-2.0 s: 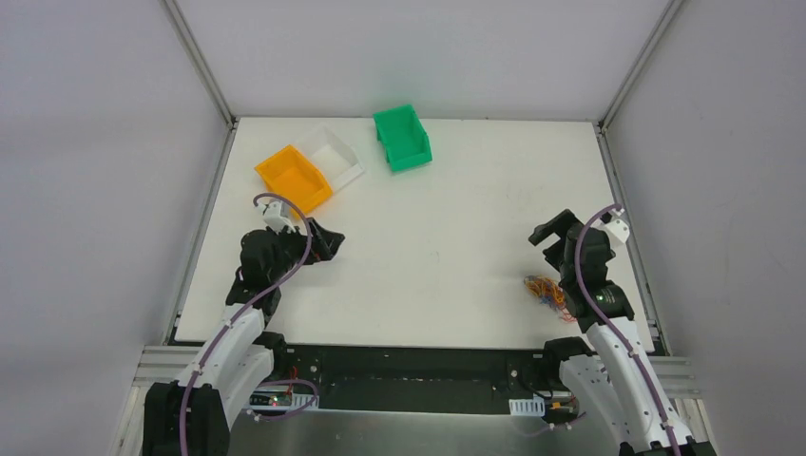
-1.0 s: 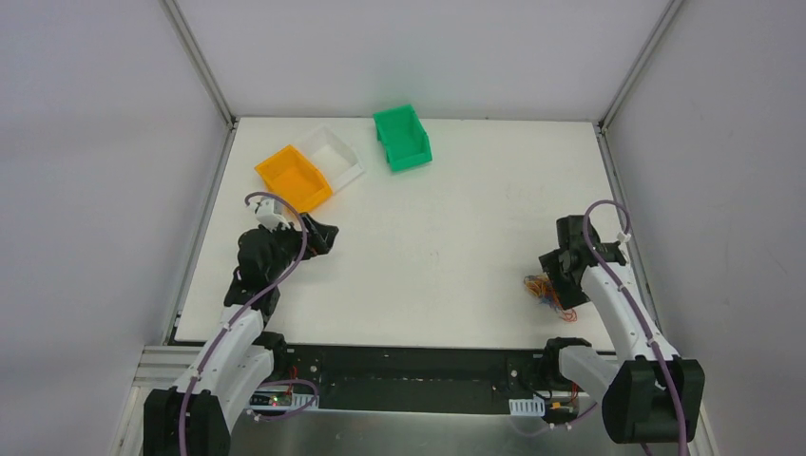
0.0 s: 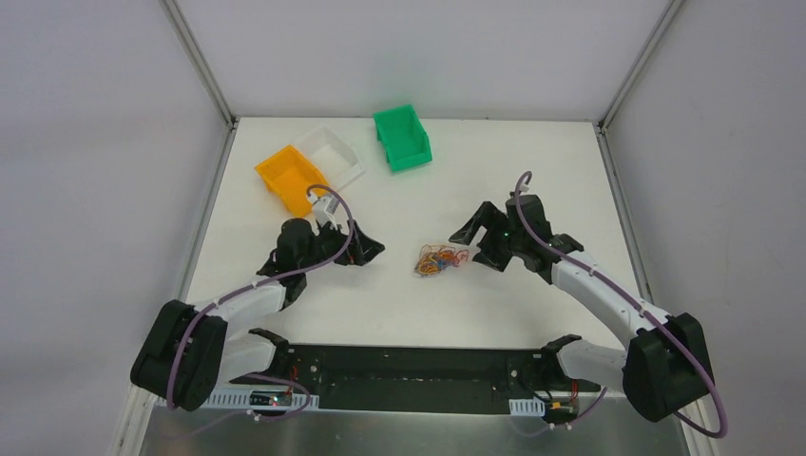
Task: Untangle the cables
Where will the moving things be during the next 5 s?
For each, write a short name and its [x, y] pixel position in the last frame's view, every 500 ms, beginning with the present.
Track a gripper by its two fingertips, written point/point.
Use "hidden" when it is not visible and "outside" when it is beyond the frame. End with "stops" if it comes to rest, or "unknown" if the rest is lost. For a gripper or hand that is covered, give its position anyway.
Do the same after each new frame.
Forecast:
tangled multicolour cable bundle: [440, 261] [440, 261] [440, 261] [440, 261] [440, 261] [440, 261] [439, 236] [429, 243] [423, 255] stops
thin red cable: [451, 258] [451, 258] [451, 258] [451, 258] [451, 258] [451, 258] [461, 239] [463, 244] [455, 250] [448, 252] [448, 251]
thin blue cable: [441, 265] [441, 265] [441, 265] [441, 265] [441, 265] [441, 265] [439, 235] [429, 238] [425, 252] [423, 260] [424, 260]
robot's left gripper: [361, 241]/[383, 244] [398, 235]/[417, 243] [404, 247]/[423, 254] [403, 239]/[423, 248] [416, 239]/[431, 247] [433, 254]/[434, 255] [394, 235]/[395, 235] [354, 222]/[354, 222] [355, 227]/[385, 230] [388, 231]/[414, 243] [405, 239]/[429, 250]
robot's right gripper: [452, 239]/[473, 256] [458, 249]/[477, 261] [467, 248]/[484, 257] [467, 241]/[484, 250] [462, 246]/[481, 254] [460, 258]/[463, 260] [508, 241]/[508, 241] [552, 256]/[552, 256] [507, 244]/[531, 263] [466, 243]/[486, 262] [458, 248]/[460, 252]

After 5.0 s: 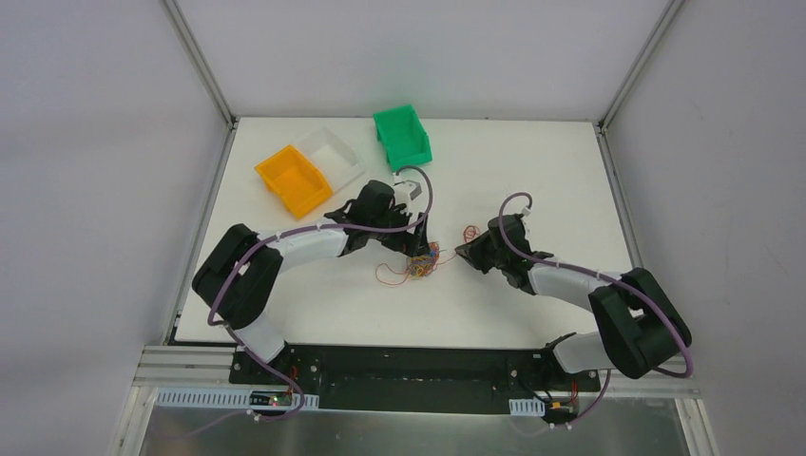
tangled multicolour cable bundle: [422, 261] [421, 261] [400, 251] [352, 238] [328, 244] [354, 243] stops
thin red cable: [448, 251] [449, 252] [458, 253] [479, 260] [550, 295] [492, 243] [473, 161] [427, 106] [410, 122] [398, 121] [388, 113]
thin blue cable: [424, 260] [427, 259] [405, 249] [360, 235] [343, 238] [367, 245] stops
robot's left gripper: [406, 239]/[430, 250] [422, 257]/[429, 259] [382, 239]/[383, 239] [334, 224]/[335, 224] [319, 224]/[320, 223] [346, 223]/[347, 223] stops
robot's right gripper: [458, 248]/[458, 249] [463, 243]/[463, 243] [518, 237]/[518, 237] [567, 258]/[567, 258] [551, 251]/[551, 251] [489, 207]/[489, 207] [466, 124]/[466, 124] [439, 61]/[439, 61] [402, 97]/[402, 97] [397, 98]/[397, 98] [379, 91]/[379, 91]

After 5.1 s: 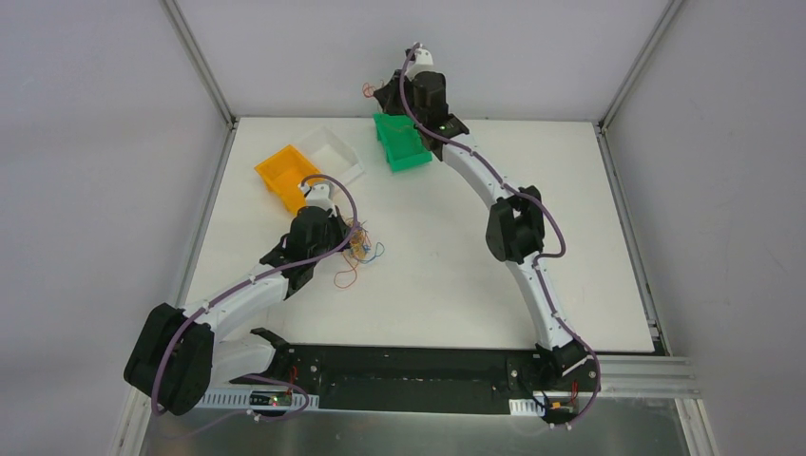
thin red cable: [385, 111] [385, 113] [371, 120] [396, 137] [411, 161] [407, 151] [398, 133] stops
robot's right gripper: [378, 92]/[378, 92] [373, 99]/[373, 99] [369, 107]/[369, 107] [405, 104]/[405, 104] [407, 149]/[407, 149] [427, 179]/[427, 179] [407, 129]/[407, 129] [402, 133]/[420, 141] [403, 131]/[422, 134] [416, 123]/[436, 123] [422, 137]/[439, 136]

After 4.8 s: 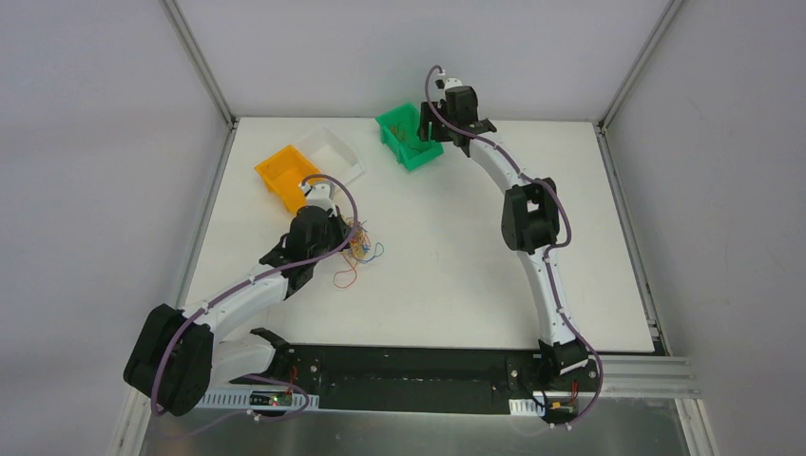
tangled multicolour cable bundle: [356, 243] [356, 243] [356, 243] [361, 244] [384, 251] [405, 251] [403, 249] [389, 241] [376, 240] [353, 238] [323, 240]
thin red cable: [399, 131] [403, 123] [418, 146] [434, 168] [438, 178] stops
thin blue cable: [369, 251] [369, 251] [369, 251] [373, 252] [393, 261] [409, 261] [406, 259] [398, 251] [407, 245] [436, 233] [536, 236]
green plastic bin: [409, 136] [409, 131] [419, 152] [433, 176] [433, 185] stops
robot's left gripper: [349, 227]/[349, 227] [349, 228]/[350, 228] [349, 228]/[350, 228] [352, 228]/[353, 228] [382, 235]/[383, 235] [402, 235]/[402, 236] [397, 233]/[398, 234] [388, 224]/[389, 225] [360, 224]/[361, 224] [313, 225]/[315, 225] [299, 228]/[301, 227]
robot's right gripper: [420, 133]/[440, 131] [430, 143]/[432, 143] [439, 163]/[442, 163] [455, 192]/[461, 192] [448, 205]/[467, 206] [422, 256]/[436, 253] [412, 252]/[423, 248] [403, 263]/[411, 260] [435, 237]/[435, 237] [535, 230]/[535, 230] [565, 237]/[565, 237]

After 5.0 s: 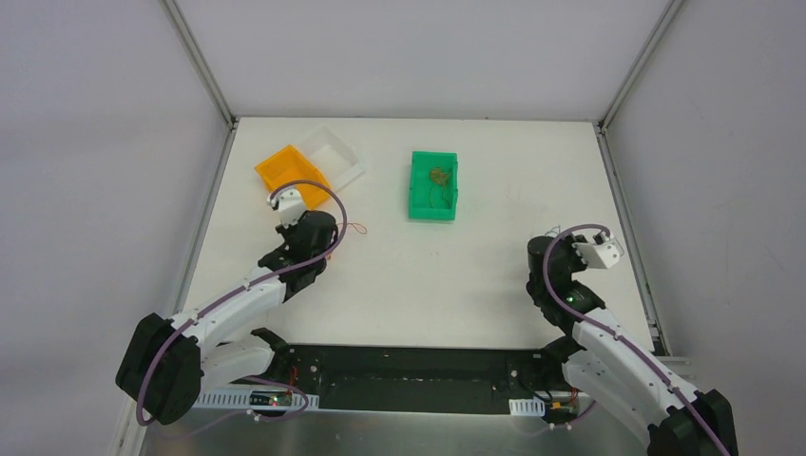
tangled multicolour cable bundle: [321, 241] [365, 251] [382, 263] stops
thin blue cable: [544, 237] [479, 234] [467, 221] [435, 227] [423, 227] [419, 229] [406, 223] [355, 187] [325, 156] [307, 128] [313, 102]
robot's left gripper: [302, 227]/[303, 227] [354, 228]/[355, 228] [375, 241]/[387, 246] [355, 228]/[385, 244] [387, 206]/[413, 225] [406, 197]/[425, 207] [404, 200]/[405, 200] [344, 163]/[345, 163] [318, 135]/[319, 135] [300, 116]/[301, 116] [296, 74]/[297, 73]
robot's right gripper: [562, 236]/[562, 236] [521, 217]/[521, 217] [498, 178]/[498, 178] [461, 172]/[461, 172] [442, 171]/[442, 171] [437, 176]/[437, 176] [438, 193]/[459, 190] [462, 224]/[489, 226] stops

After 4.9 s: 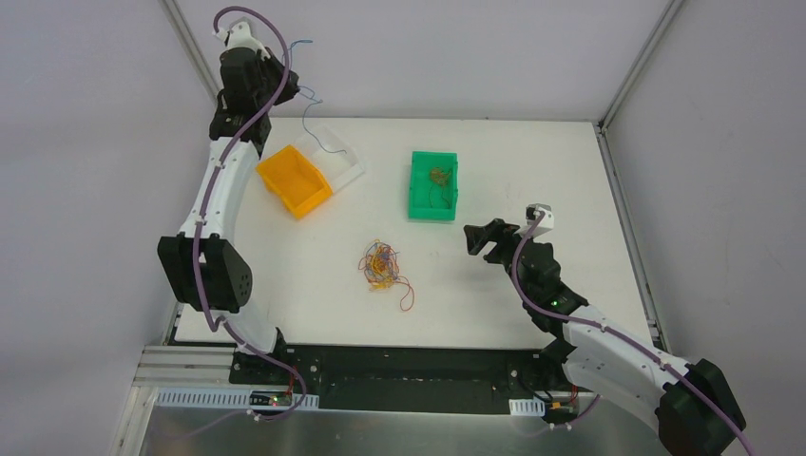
thin blue cable: [312, 99] [317, 120] [323, 145] [326, 161] stops
robot's left gripper: [295, 74]/[295, 74] [311, 110]/[312, 109] [315, 148]/[316, 147] [316, 160]/[322, 157] [298, 151]/[325, 137] [318, 193]/[352, 182] [343, 259]/[374, 258] [357, 272]/[383, 272] [366, 276]/[388, 276] [381, 278]/[386, 278] [378, 269]/[389, 270]
robot's right gripper: [466, 226]/[491, 229] [467, 226]/[492, 229] [466, 227]/[491, 231] [466, 227]/[492, 231] [466, 228]/[491, 231] [450, 234]/[475, 235] [431, 247]/[452, 244] [425, 264]/[445, 259] [414, 275]/[434, 268] [409, 278]/[424, 274] [401, 282]/[405, 281]

